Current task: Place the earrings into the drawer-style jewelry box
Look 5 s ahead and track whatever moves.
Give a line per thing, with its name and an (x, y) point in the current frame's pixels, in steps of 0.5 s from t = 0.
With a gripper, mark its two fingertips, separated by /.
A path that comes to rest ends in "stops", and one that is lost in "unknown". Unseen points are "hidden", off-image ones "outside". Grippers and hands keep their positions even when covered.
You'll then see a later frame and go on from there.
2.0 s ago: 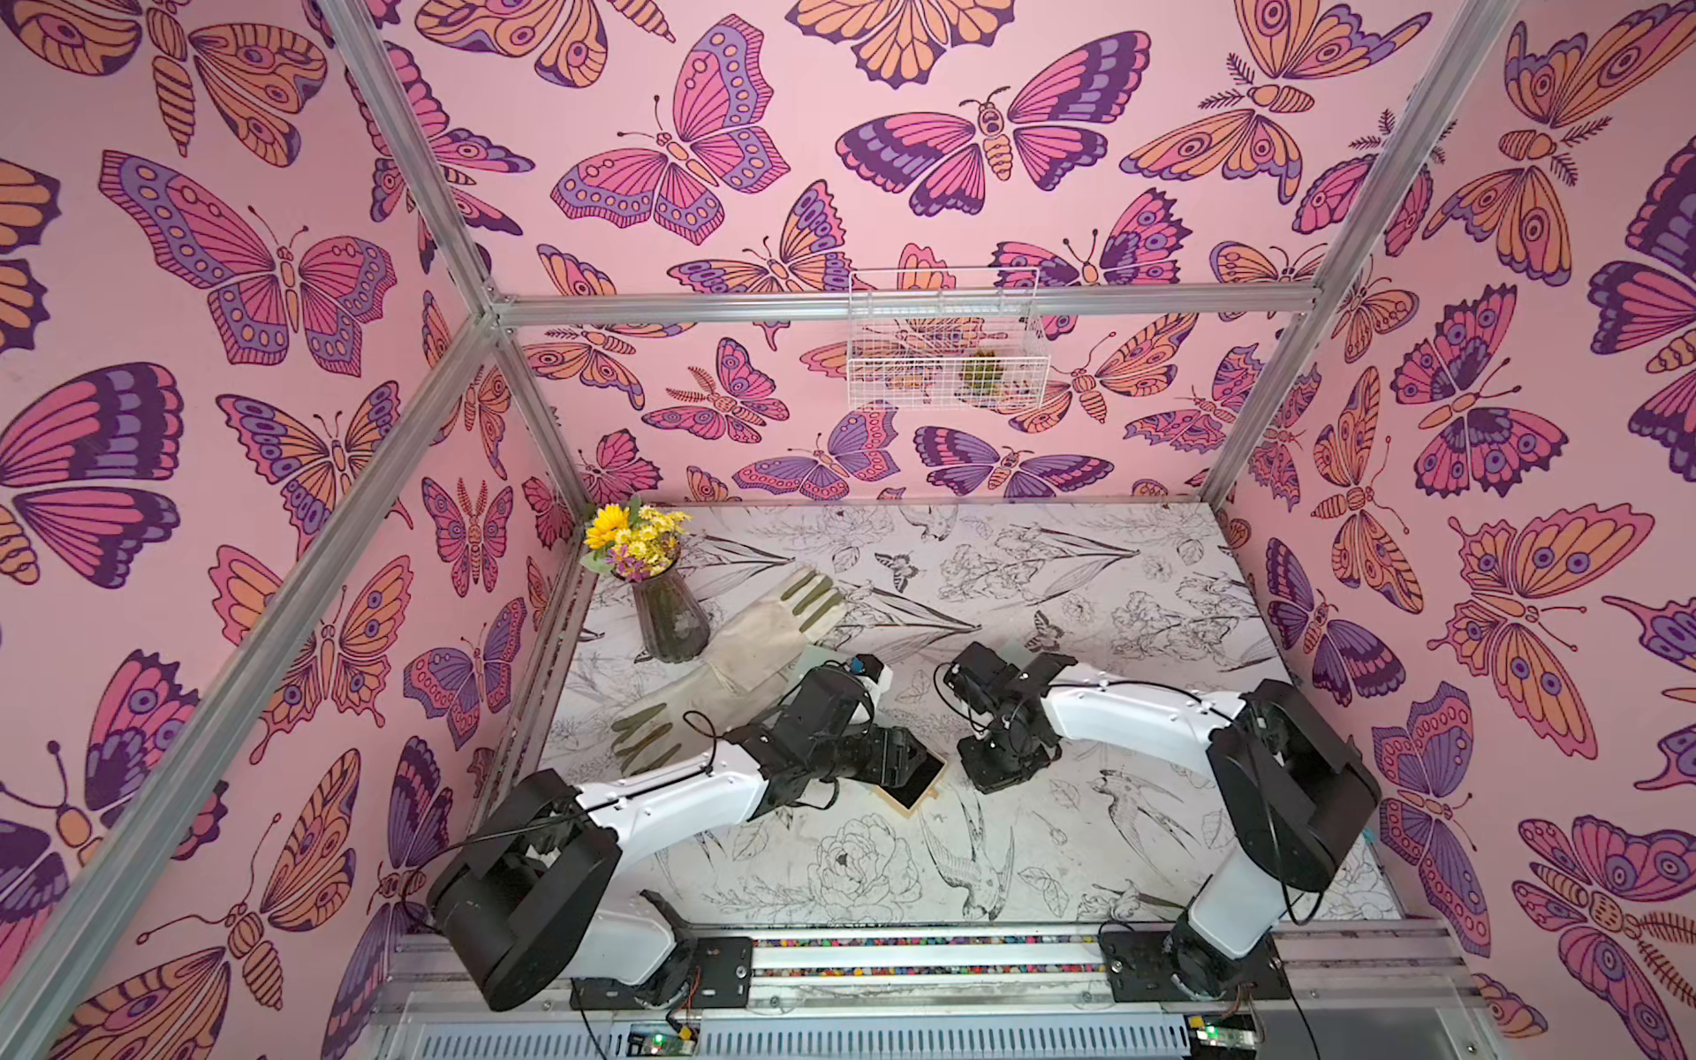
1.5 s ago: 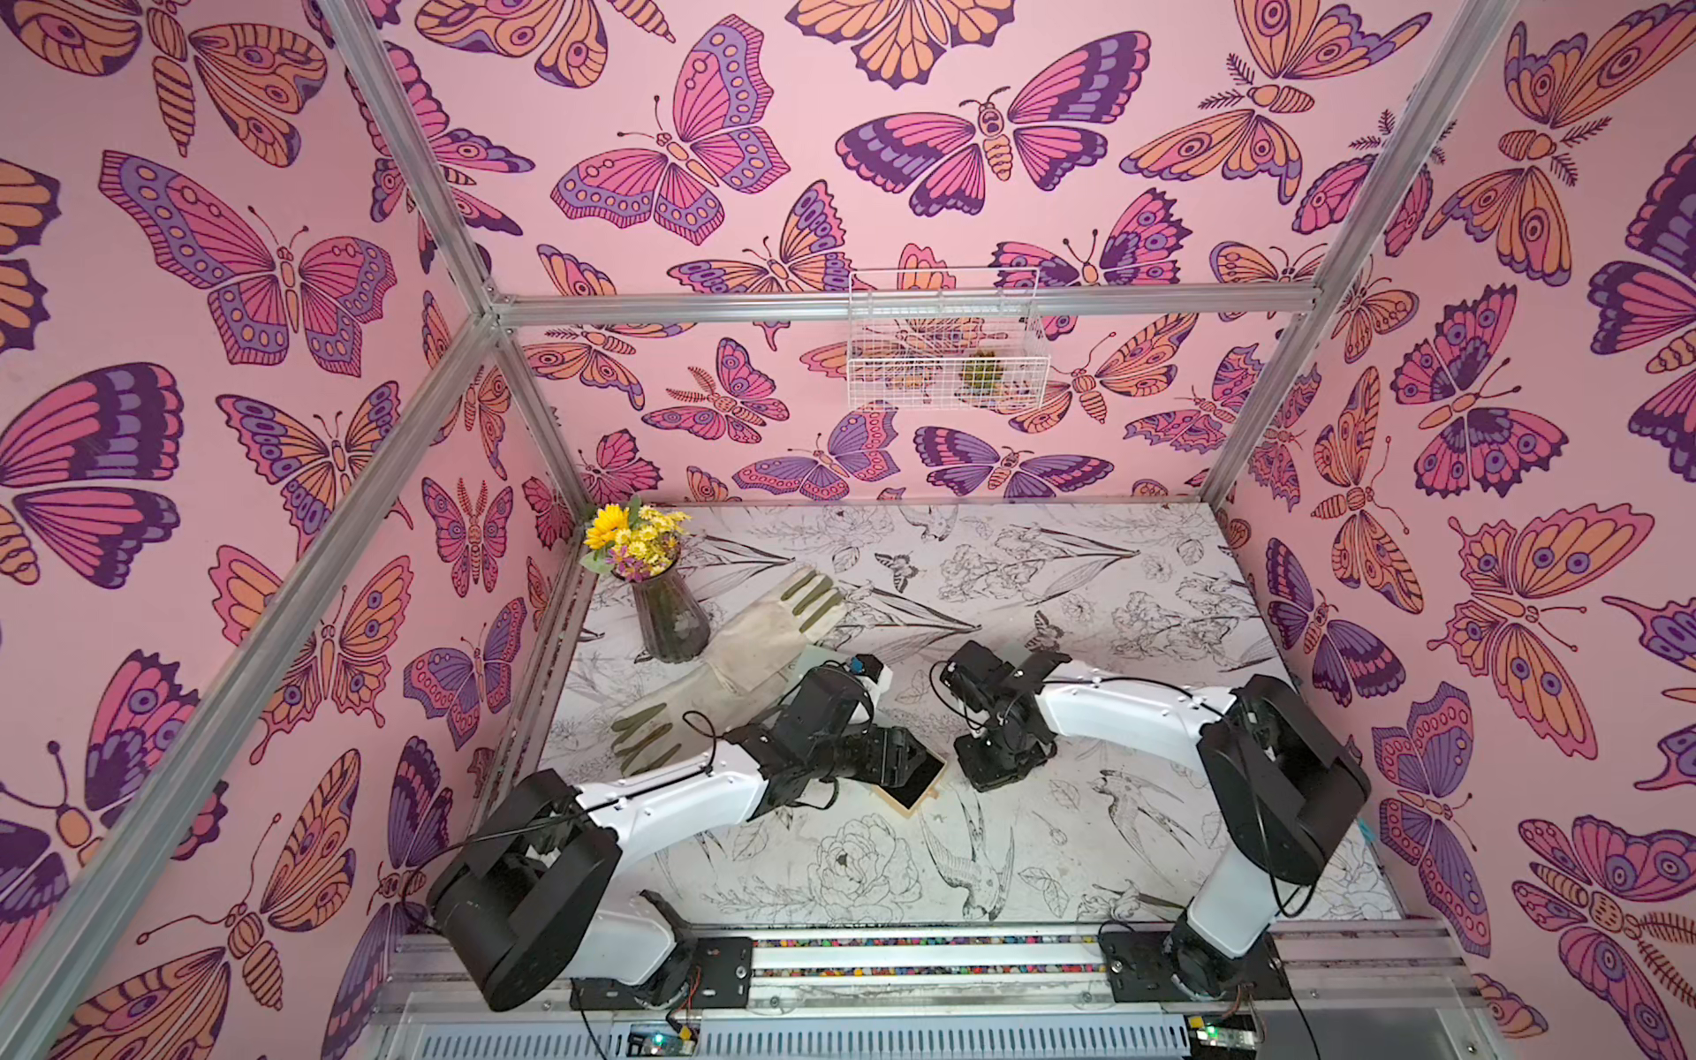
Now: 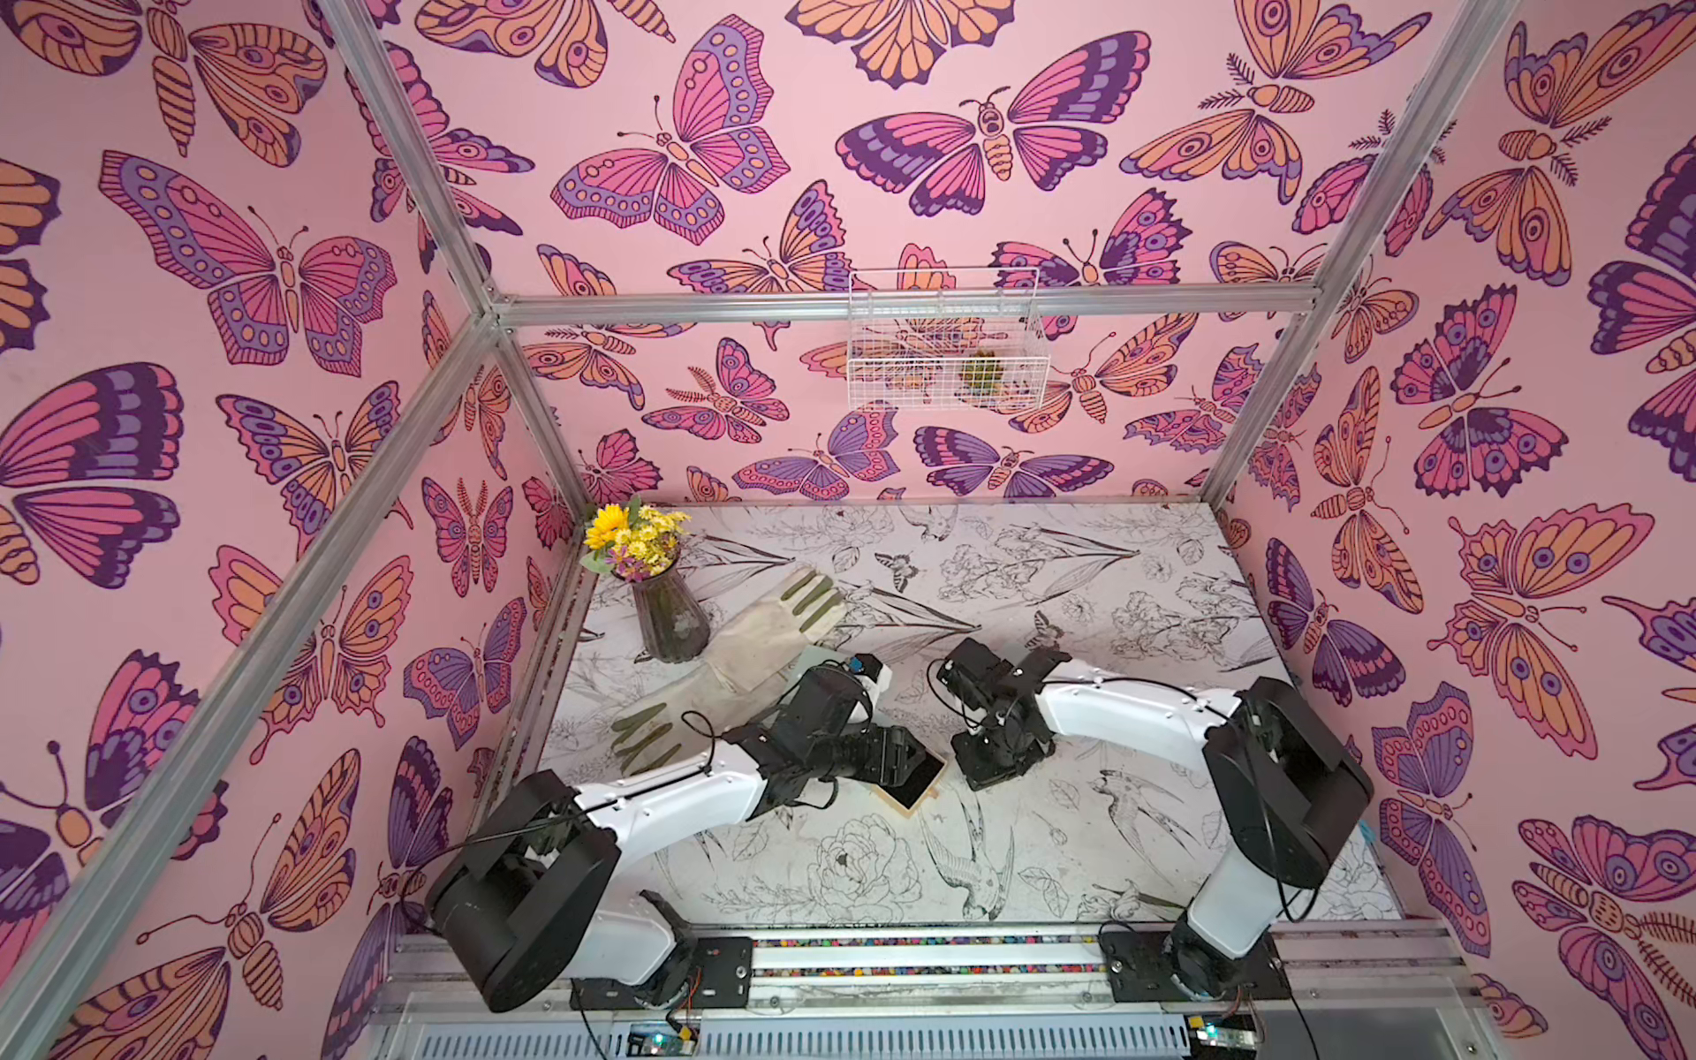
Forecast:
robot's left gripper: (885, 745)/(923, 751) (907, 734)/(947, 744) (921, 747)/(961, 761) (920, 747)/(961, 760) (922, 749)/(963, 763) (925, 749)/(965, 765) (924, 747)/(964, 762) (924, 748)/(964, 763) (924, 749)/(964, 764) (944, 766)/(983, 786) (951, 770)/(990, 791)
robot's right gripper: (979, 778)/(979, 778) (1028, 786)/(1028, 786) (1035, 802)/(1035, 802) (1031, 802)/(1036, 800) (1029, 795)/(1040, 792) (1023, 801)/(1051, 799) (1017, 805)/(1044, 801) (1037, 817)/(1061, 814) (1052, 814)/(1068, 812) (1034, 796)/(1050, 801) (1027, 799)/(1041, 803)

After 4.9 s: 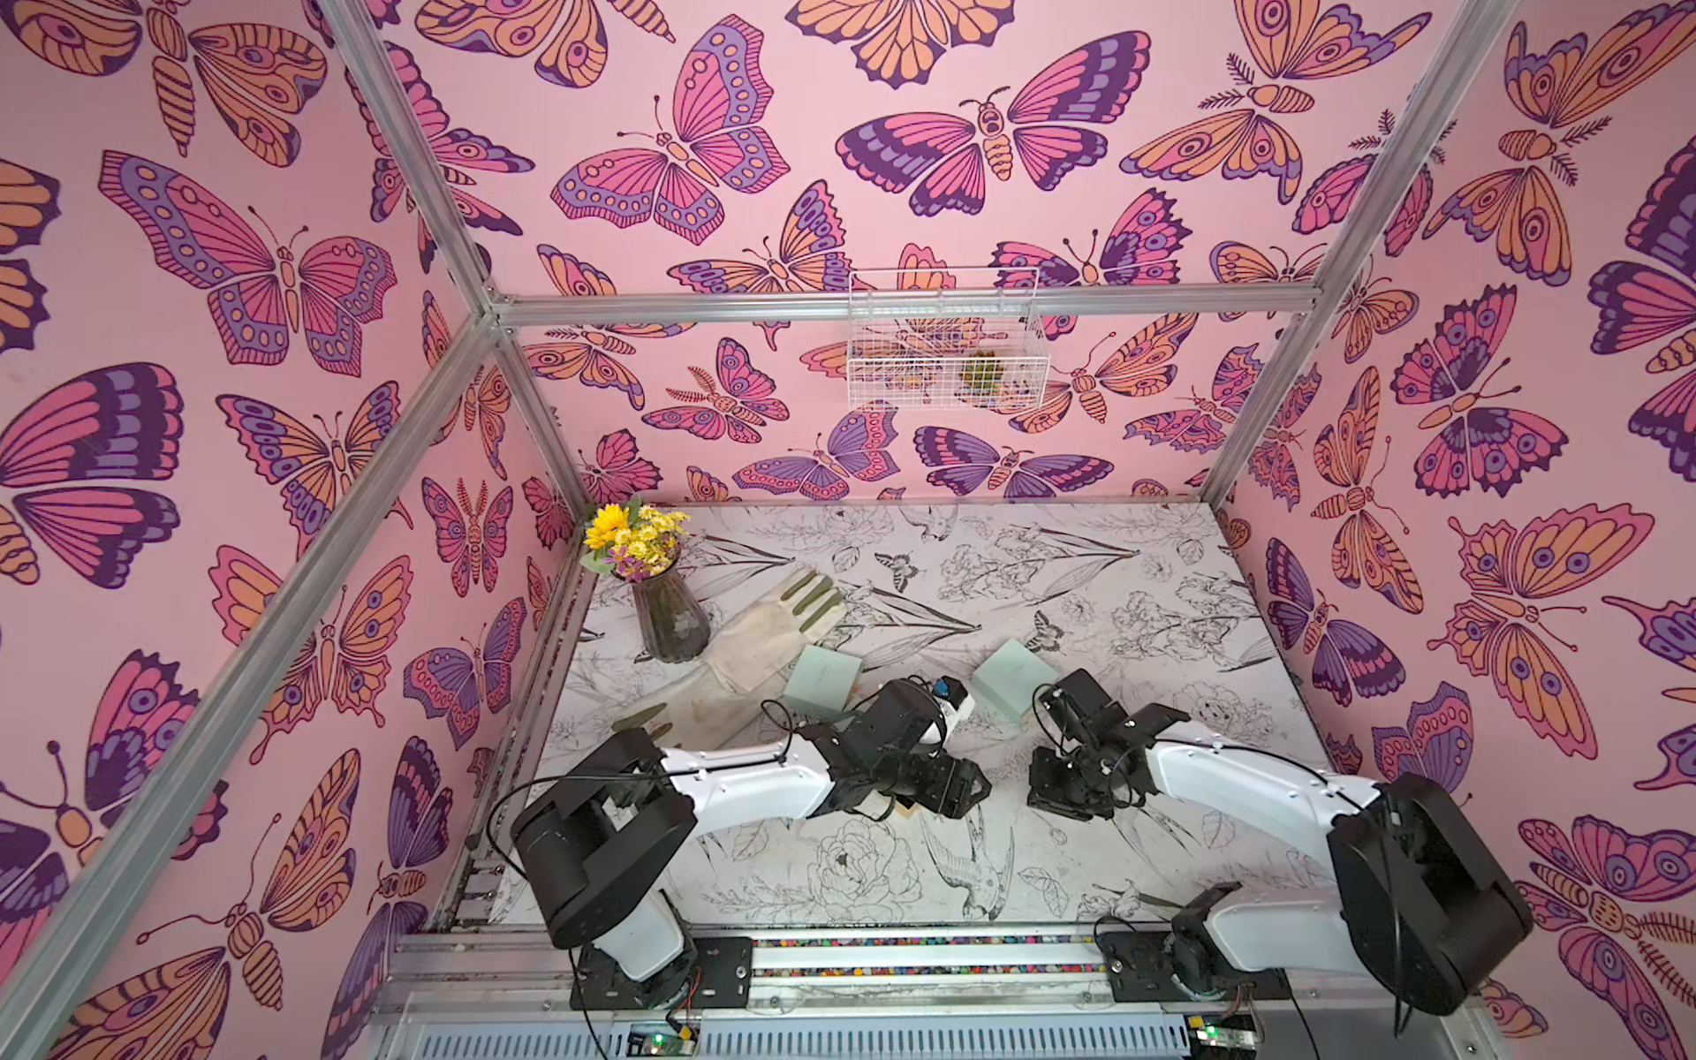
robot's left gripper: (951, 770)/(990, 791) (950, 770)/(989, 790) (949, 769)/(988, 790) (947, 769)/(986, 790) (891, 723)/(930, 731) (868, 734)/(904, 734) stops
robot's right gripper: (1028, 802)/(1042, 806) (1021, 796)/(1034, 800) (1022, 794)/(1028, 796) (1025, 793)/(1025, 793) (995, 759)/(995, 759) (931, 741)/(931, 741) (915, 742)/(915, 742) stops

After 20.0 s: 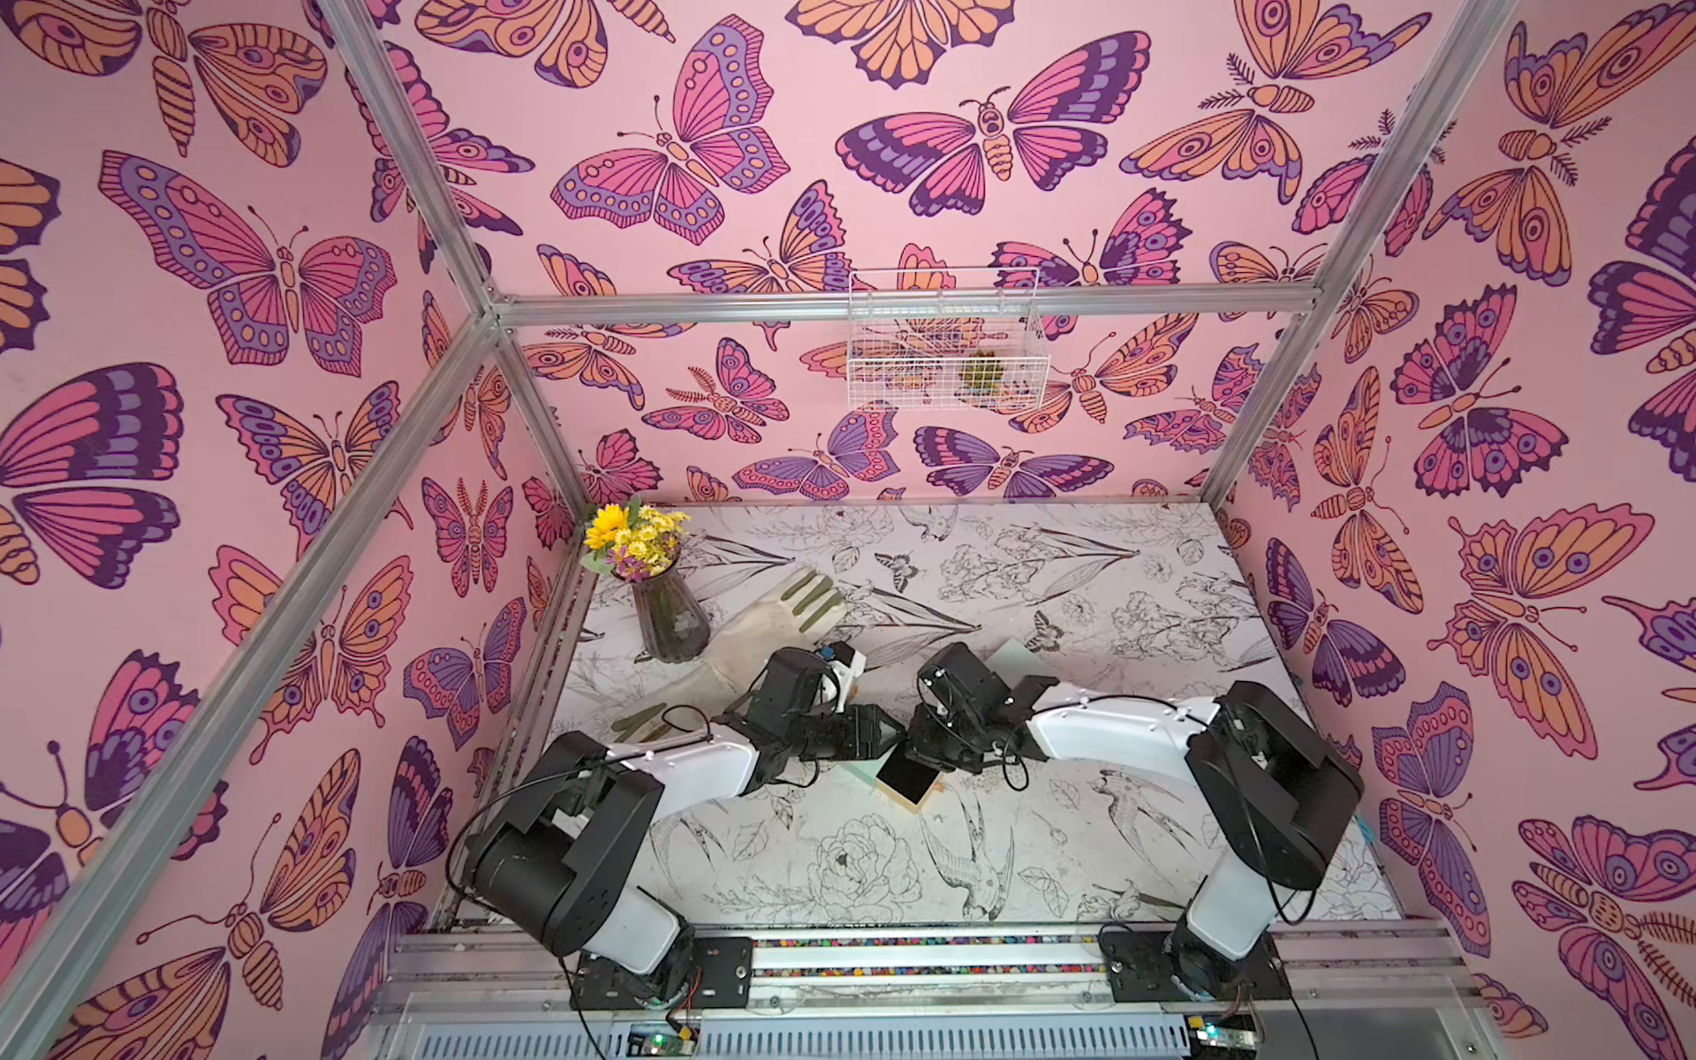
robot's left gripper: (876, 735)/(904, 733) (876, 735)/(904, 733) (876, 735)/(904, 733) (876, 735)/(904, 733) (876, 735)/(903, 733) (875, 735)/(903, 733) (873, 735)/(901, 733) (873, 735)/(901, 733) (874, 722)/(904, 722) (907, 791)/(941, 804) (904, 823)/(940, 834)
robot's right gripper: (910, 754)/(910, 754) (905, 751)/(905, 751) (905, 759)/(905, 759) (909, 757)/(909, 757) (915, 754)/(920, 756) (918, 748)/(921, 749) (909, 753)/(909, 753) (915, 758)/(915, 758) (939, 727)/(941, 728) (1004, 803)/(1010, 803) (994, 829)/(1001, 829)

